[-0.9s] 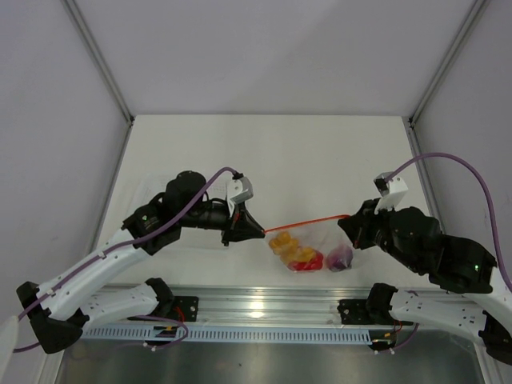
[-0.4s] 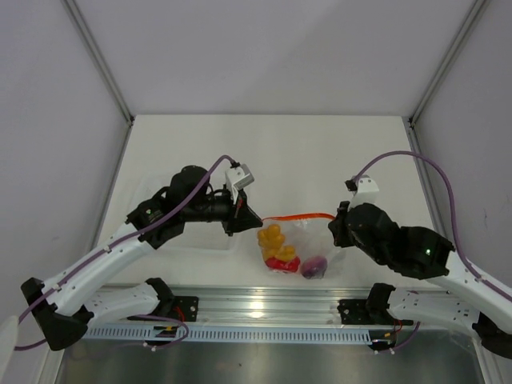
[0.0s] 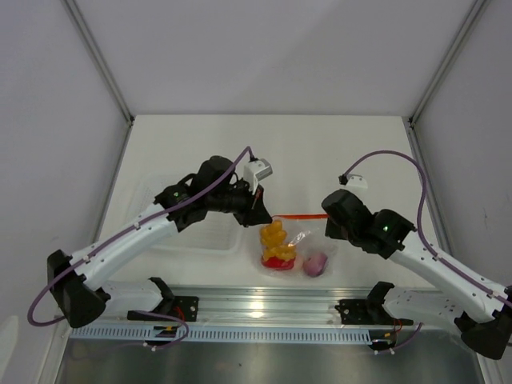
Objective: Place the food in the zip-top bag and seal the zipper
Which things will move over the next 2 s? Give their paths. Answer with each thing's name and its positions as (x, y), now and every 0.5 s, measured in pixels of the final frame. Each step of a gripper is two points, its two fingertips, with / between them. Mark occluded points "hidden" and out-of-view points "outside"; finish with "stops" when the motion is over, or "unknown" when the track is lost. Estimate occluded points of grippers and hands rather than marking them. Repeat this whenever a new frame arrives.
clear zip-top bag with orange zipper: (298, 245) (308, 239) (315, 226) (321, 220) (321, 219)
lumpy yellow toy food: (276, 241) (288, 231) (301, 218) (309, 208) (308, 204)
red toy pepper: (278, 259) (287, 255) (297, 244) (307, 232) (310, 227)
purple toy onion: (315, 264) (323, 265) (331, 258) (336, 248) (333, 244)
robot's left gripper: (271, 219)/(271, 219) (275, 203)/(284, 210) (243, 181)/(263, 200) (238, 209)/(254, 225) (233, 230)/(246, 243)
robot's right gripper: (330, 224)/(330, 224) (343, 218)/(343, 218) (351, 210)/(351, 210) (341, 180)/(368, 188) (339, 218)/(367, 227)

